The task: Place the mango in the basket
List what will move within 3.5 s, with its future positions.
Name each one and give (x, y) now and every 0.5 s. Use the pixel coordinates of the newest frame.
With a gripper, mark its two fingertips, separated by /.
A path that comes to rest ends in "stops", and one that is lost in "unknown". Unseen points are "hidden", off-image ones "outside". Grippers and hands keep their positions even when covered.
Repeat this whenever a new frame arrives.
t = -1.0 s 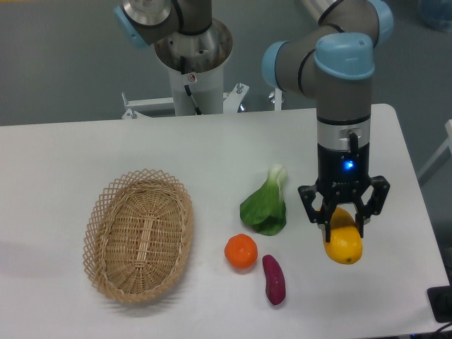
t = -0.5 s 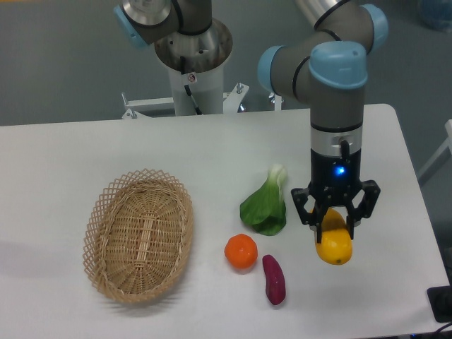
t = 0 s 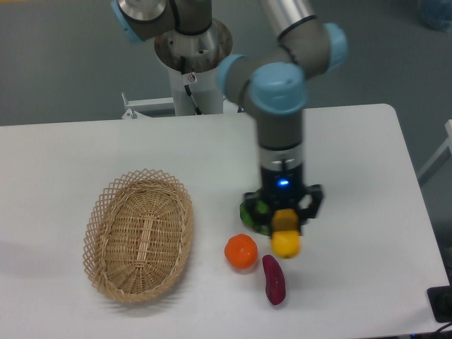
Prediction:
yellow mango: (285, 232) (210, 230) (165, 228) (147, 226) stops
gripper: (299, 233)/(282, 235) (215, 229)/(199, 230) (163, 228)/(148, 227) (146, 229)/(132, 226) (148, 230)/(129, 227) (176, 221)/(138, 218) (222, 203)/(181, 198) (249, 200)/(206, 195)

